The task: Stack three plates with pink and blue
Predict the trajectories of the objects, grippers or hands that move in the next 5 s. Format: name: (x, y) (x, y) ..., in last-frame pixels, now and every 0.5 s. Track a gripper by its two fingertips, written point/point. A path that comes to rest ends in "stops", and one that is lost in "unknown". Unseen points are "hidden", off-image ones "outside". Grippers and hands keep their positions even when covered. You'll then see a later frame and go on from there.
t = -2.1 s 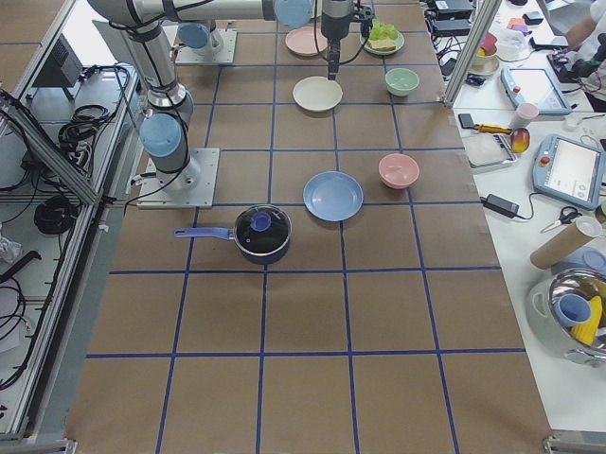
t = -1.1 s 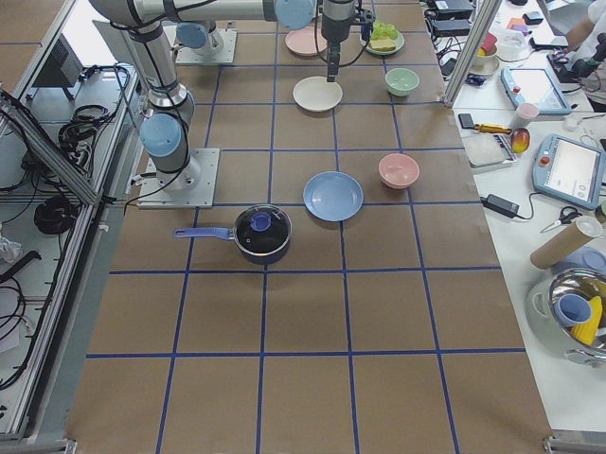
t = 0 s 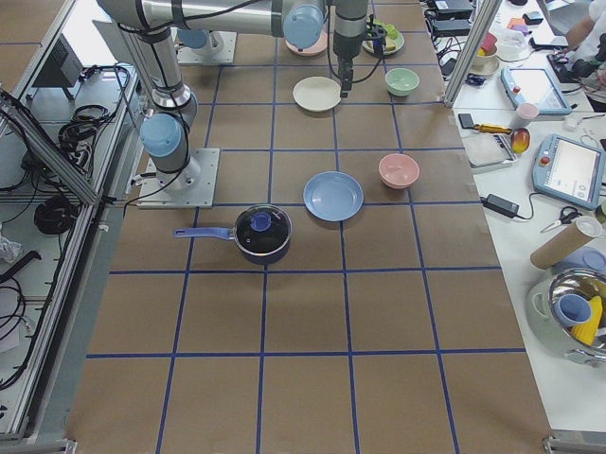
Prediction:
pink plate: (307, 41) (307, 41) (307, 41) (308, 41) (318, 41) (327, 42) (332, 48) (328, 57) (323, 66) (319, 76) (318, 84)
blue plate: (333, 196) (333, 196) (333, 196) (334, 196) (335, 197) (337, 199) (339, 199) (342, 185) (344, 167) (345, 151) (347, 143)
robot's left gripper: (303, 38)/(302, 50) (304, 43)/(303, 54) (309, 47)/(307, 57) (311, 49)/(310, 55) (316, 51)/(315, 51) (321, 54)/(321, 55) (320, 61)/(320, 62) (315, 70)/(314, 71) (308, 79)/(307, 80) (306, 90)/(305, 90) (305, 100)/(305, 101)
robot's right gripper: (342, 77)/(343, 98) (351, 135)/(357, 157) (351, 195)/(359, 218) (346, 214)/(352, 235) (346, 214)/(352, 235) (347, 219)/(350, 230) (349, 222)/(350, 223) (355, 208)/(355, 209) (355, 192)/(356, 194) (357, 171)/(357, 172) (357, 165)/(357, 166)

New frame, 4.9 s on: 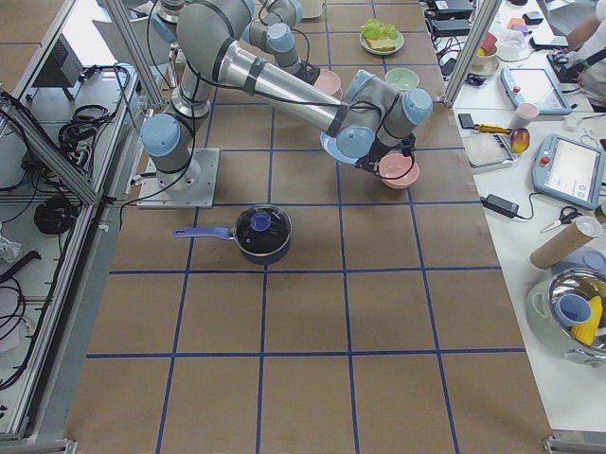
blue plate: (347, 143) (347, 142) (348, 141) (348, 139) (348, 129) (346, 117) (340, 107) (331, 97) (322, 87) stops
robot's left gripper: (306, 98)/(305, 98) (305, 102)/(305, 103) (306, 102)/(305, 104) (315, 89)/(306, 105) (316, 70)/(306, 89) (324, 37)/(315, 55) (334, 2)/(326, 18) outside outside outside outside
robot's right gripper: (357, 165)/(357, 167) (358, 165)/(358, 166) (358, 165)/(358, 166) (359, 162)/(359, 163) (357, 150)/(357, 151) (352, 138)/(352, 139) (347, 121)/(347, 122) (336, 101)/(336, 102) (325, 102)/(325, 103) (323, 102)/(323, 103) (327, 97)/(328, 108)

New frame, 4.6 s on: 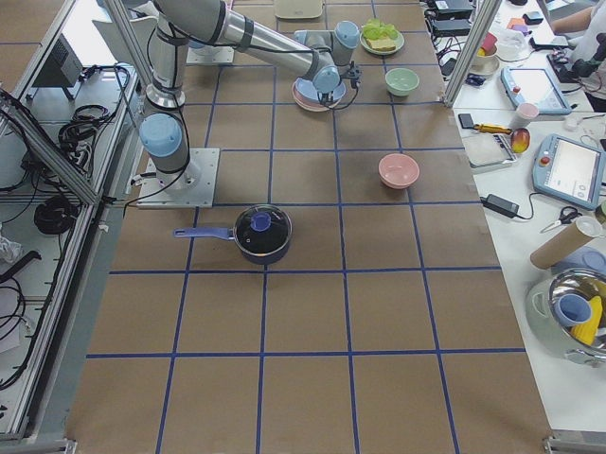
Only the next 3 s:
robot's right gripper: (322, 102)/(323, 103) (329, 95)/(330, 107) (344, 70)/(346, 88) (337, 52)/(339, 71) (320, 55)/(322, 75) stops

